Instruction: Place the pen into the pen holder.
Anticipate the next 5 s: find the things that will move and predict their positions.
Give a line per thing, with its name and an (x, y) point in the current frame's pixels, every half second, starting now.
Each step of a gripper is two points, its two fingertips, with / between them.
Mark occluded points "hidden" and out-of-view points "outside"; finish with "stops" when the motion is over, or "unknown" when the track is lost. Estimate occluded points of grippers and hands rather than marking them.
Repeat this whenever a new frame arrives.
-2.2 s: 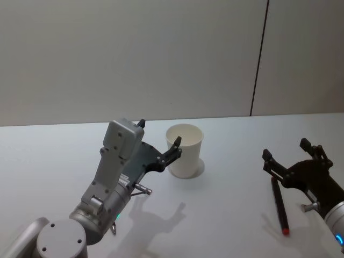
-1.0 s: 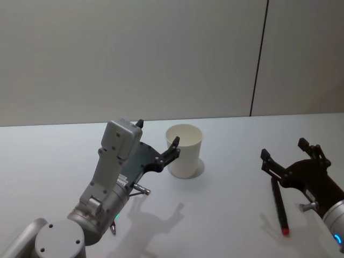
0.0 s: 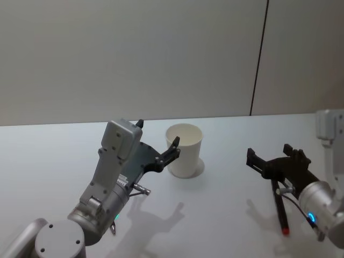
right gripper: (250, 150)/(286, 146) (250, 155)/(287, 153) (253, 162)/(290, 161) (258, 169)/(296, 167) (260, 172)/(297, 169) (256, 174)/(293, 171) (252, 176)/(288, 173) (250, 178)/(285, 176) (254, 180)/(287, 178) (264, 184)/(286, 181) (269, 184)/(281, 182)

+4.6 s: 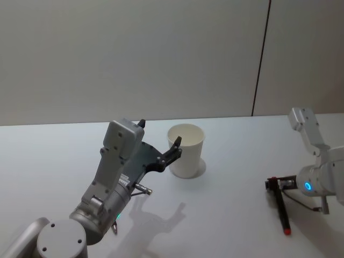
black marker with red ends: (279, 205) (284, 204) (285, 192) (282, 172) (276, 153) (268, 136) (253, 121) (233, 111) (215, 108) (202, 104) (196, 101)
right gripper: (266, 185)/(285, 182) (269, 184)/(280, 182) (270, 172)/(278, 171) (268, 151)/(276, 149) (263, 130)/(272, 127) (256, 113)/(265, 109) (241, 99)/(251, 94) (222, 90)/(232, 85) (204, 88)/(214, 83) (192, 86)/(202, 80) (186, 82)/(196, 76)

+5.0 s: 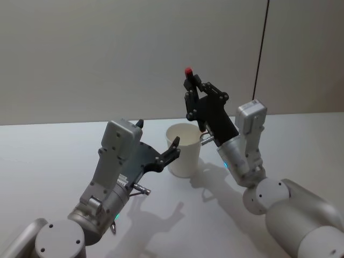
black marker with red ends: (196, 101) (192, 101) (183, 125) (178, 140) stops
right gripper: (186, 82)/(196, 76) (183, 82)/(193, 77) (174, 83)/(191, 75) (167, 86)/(195, 74) (172, 87)/(204, 75) (185, 89)/(217, 78) (206, 99)/(239, 89) (227, 109)/(260, 101) (245, 123)/(279, 116) (258, 137)/(292, 131) (264, 142)/(299, 135)

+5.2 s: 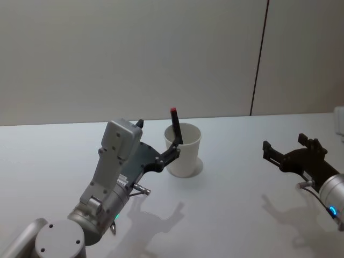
left gripper: (141, 121)/(177, 138) (144, 124)/(179, 142) (132, 133)/(170, 149) (109, 153)/(149, 162) (95, 177)/(134, 185) (88, 196)/(125, 201) (88, 204)/(121, 207) (90, 208)/(118, 209) (92, 209)/(115, 210) (92, 209)/(112, 209) (92, 209)/(108, 209)

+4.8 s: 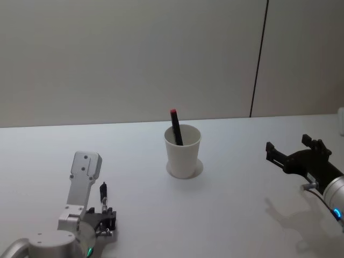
black and silver ballpoint pen: (105, 207) (102, 207) (98, 206) (95, 205) (92, 198) (90, 190) (99, 163) (119, 142) (142, 127) (168, 124) (192, 129)
left gripper: (92, 209)/(110, 209) (91, 209)/(106, 209) (90, 209)/(101, 209) (89, 207)/(97, 207) (86, 202)/(95, 202) (84, 194)/(92, 194) (92, 169)/(101, 170) (110, 148)/(117, 151) (132, 133)/(139, 138) (156, 130)/(162, 136) (180, 134)/(185, 141)

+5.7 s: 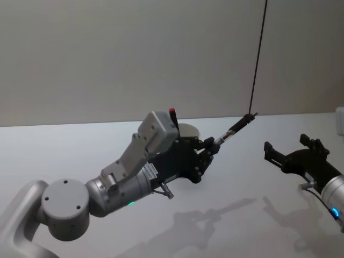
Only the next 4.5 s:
left gripper: (212, 139)/(218, 147) (216, 138)/(222, 145) (218, 137)/(224, 144) stops
right gripper: (267, 144)/(303, 136) (267, 144)/(303, 136) (267, 143)/(303, 136) (268, 142)/(304, 135) (267, 140)/(300, 136) (266, 139)/(295, 137) (264, 137)/(291, 136) (258, 131)/(282, 133) (247, 125)/(269, 130) (240, 122)/(259, 129)

